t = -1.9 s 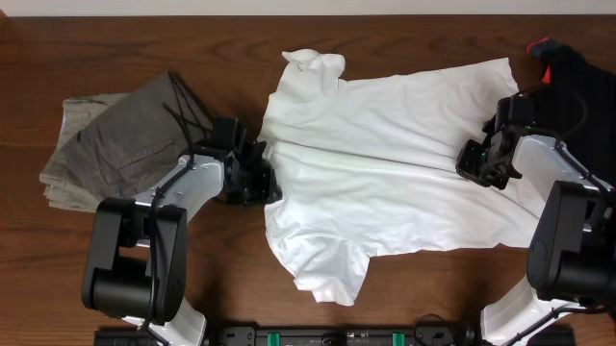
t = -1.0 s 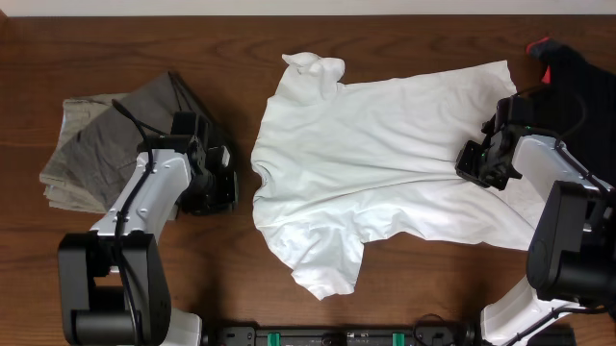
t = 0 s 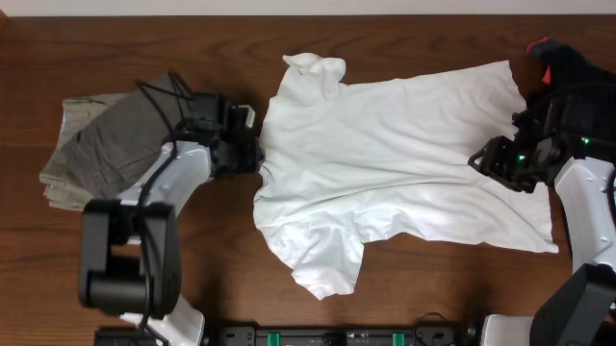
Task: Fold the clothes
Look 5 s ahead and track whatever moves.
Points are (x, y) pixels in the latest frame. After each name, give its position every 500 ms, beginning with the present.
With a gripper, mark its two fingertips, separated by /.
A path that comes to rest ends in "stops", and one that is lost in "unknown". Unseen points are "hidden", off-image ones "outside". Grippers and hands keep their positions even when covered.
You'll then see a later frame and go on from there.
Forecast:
white t-shirt: (387, 166) (387, 166) (387, 166) (387, 166) (387, 166) (391, 165) (374, 149) (374, 149) (374, 144) stops
robot's left gripper: (253, 157)/(266, 157) (250, 128)/(250, 128) (263, 145)/(270, 144) (293, 173)/(296, 174) (280, 162)/(281, 162) (285, 135)/(286, 136) (246, 107)/(255, 108) (215, 91)/(232, 94) (199, 139)/(209, 140) (213, 189)/(222, 189) (266, 249)/(281, 249)
robot's right gripper: (470, 161)/(486, 170) (472, 162)/(488, 171) (473, 191)/(489, 200) (463, 202)/(480, 211) (456, 195)/(471, 205) (456, 195)/(470, 204) (456, 185)/(474, 196) (475, 188)/(496, 201) (508, 184)/(509, 184) (501, 144)/(510, 154) (515, 134)/(533, 152)

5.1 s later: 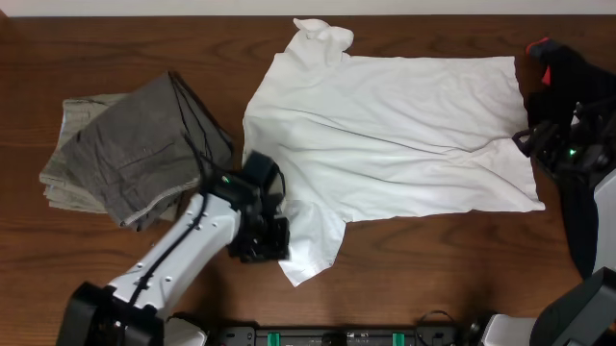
robot's left gripper: (273, 261)/(291, 260) (284, 281)/(310, 276) (294, 289)/(300, 287) (278, 262)/(279, 262) (267, 230)/(268, 230) (265, 231)/(266, 231) (255, 230)/(256, 230) (252, 224)/(253, 224) (250, 226)/(252, 226) (234, 230)/(235, 229) (246, 179)/(247, 179)
robot's right gripper: (516, 137)/(534, 154) (514, 143)/(532, 161) (512, 147)/(530, 164) (511, 163)/(528, 179) (489, 210)/(509, 230) (502, 205)/(511, 215) (509, 216)/(512, 220) (500, 226)/(518, 245) (507, 240)/(507, 240) (514, 235)/(514, 235) (522, 191)/(522, 191)

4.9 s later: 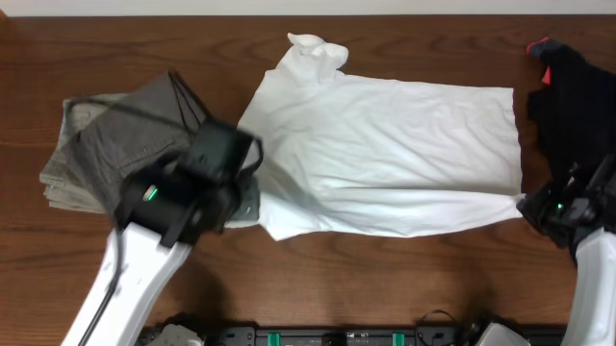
white t-shirt: (375, 153) (372, 143) (372, 141) (372, 140) (372, 140) (370, 141) (369, 142) (369, 143) (370, 148) (370, 152) (371, 154)
robot's left gripper: (241, 192)/(242, 192) (251, 143)/(252, 143) (238, 111)/(256, 116) (227, 167)/(254, 172) (253, 196)/(258, 197) (228, 185)/(229, 185) (227, 184)/(228, 184) (226, 187)/(227, 187) (217, 189)/(222, 189) (206, 192)/(226, 192) (234, 175)/(241, 175)
robot's right gripper: (525, 202)/(525, 202) (508, 165)/(508, 165) (502, 155)/(509, 167) (494, 188)/(508, 209) (503, 199)/(520, 220) (514, 188)/(532, 208) (503, 195)/(518, 208) (515, 212)/(515, 212) (523, 223)/(531, 230) (532, 197)/(542, 207) (487, 189)/(489, 192)

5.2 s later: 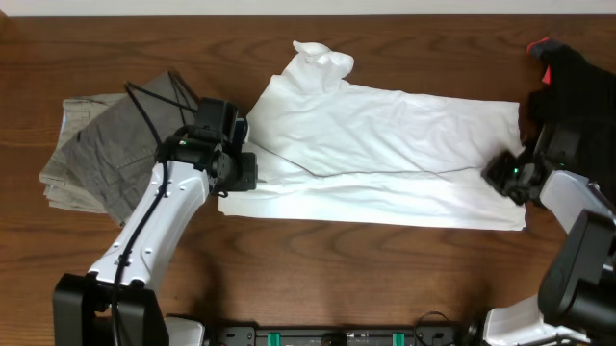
robot's left gripper: (241, 176)/(248, 176) (272, 179)/(285, 184) (277, 189)/(290, 195) (282, 179)/(286, 181) (293, 140)/(295, 141) (309, 143)/(313, 146) (291, 152)/(314, 170) (280, 153)/(281, 153) (298, 146)/(299, 146) (302, 152)/(315, 158) (315, 147)/(321, 149)
robot's right gripper: (486, 173)/(487, 174) (467, 130)/(469, 133) (456, 162)/(461, 166) (458, 163)/(463, 167) (458, 165)/(463, 169) (458, 166)/(463, 170) (458, 167)/(463, 171) (458, 167)/(465, 173) (460, 169)/(466, 175) (459, 170)/(468, 178) (460, 171)/(470, 178)

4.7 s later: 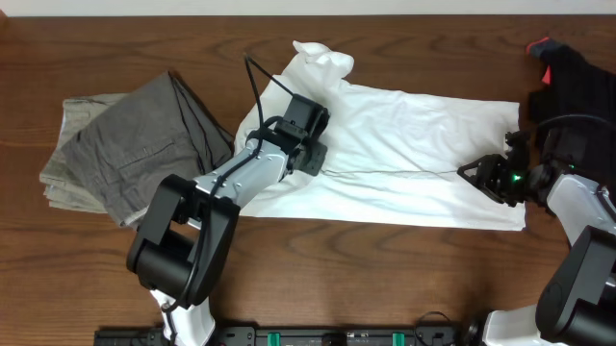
robot's left gripper: (306, 150)/(315, 154) (307, 150)/(315, 152) (297, 141)/(318, 145) (310, 142)/(318, 143) (323, 157)/(339, 162) (264, 116)/(309, 128) (258, 125)/(303, 134) (284, 45)/(327, 52) (282, 51)/(321, 55) (273, 43)/(309, 46) (290, 49)/(316, 53)
robot's right gripper: (460, 171)/(469, 178) (460, 171)/(470, 179) (460, 172)/(469, 179) (460, 173)/(468, 180) (460, 175)/(471, 183) (490, 159)/(505, 172) (535, 80)/(559, 94) (513, 88)/(535, 102) (505, 97)/(519, 106) (499, 110)/(499, 110) (503, 99)/(503, 99)

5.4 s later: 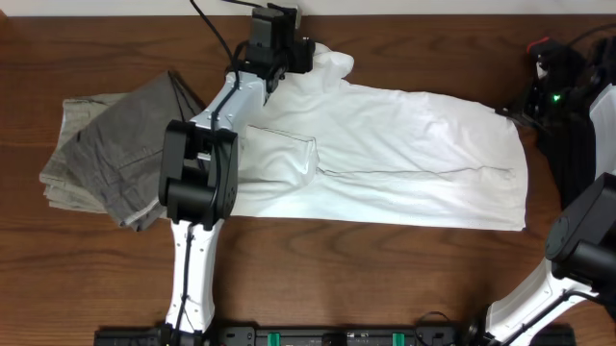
white t-shirt: (371, 154) (371, 154) (370, 157) (369, 160) (367, 166) (364, 177) stops
robot's left gripper: (289, 43)/(313, 46) (294, 48)/(309, 48) (299, 58)/(300, 58) (284, 45)/(285, 45) (266, 96)/(267, 96) (253, 144)/(254, 144) (230, 137)/(261, 141) (244, 118)/(275, 122) (264, 137)/(265, 137) (239, 141)/(262, 145) (263, 131)/(288, 138)
robot's right gripper: (498, 110)/(498, 110) (496, 113)/(496, 113) (496, 115)/(496, 115) (503, 119)/(503, 119) (522, 140)/(522, 140) (527, 148)/(527, 148) (520, 144)/(539, 155) (504, 140)/(523, 150) (483, 151)/(499, 160) (485, 152)/(505, 162) (484, 152)/(505, 163)

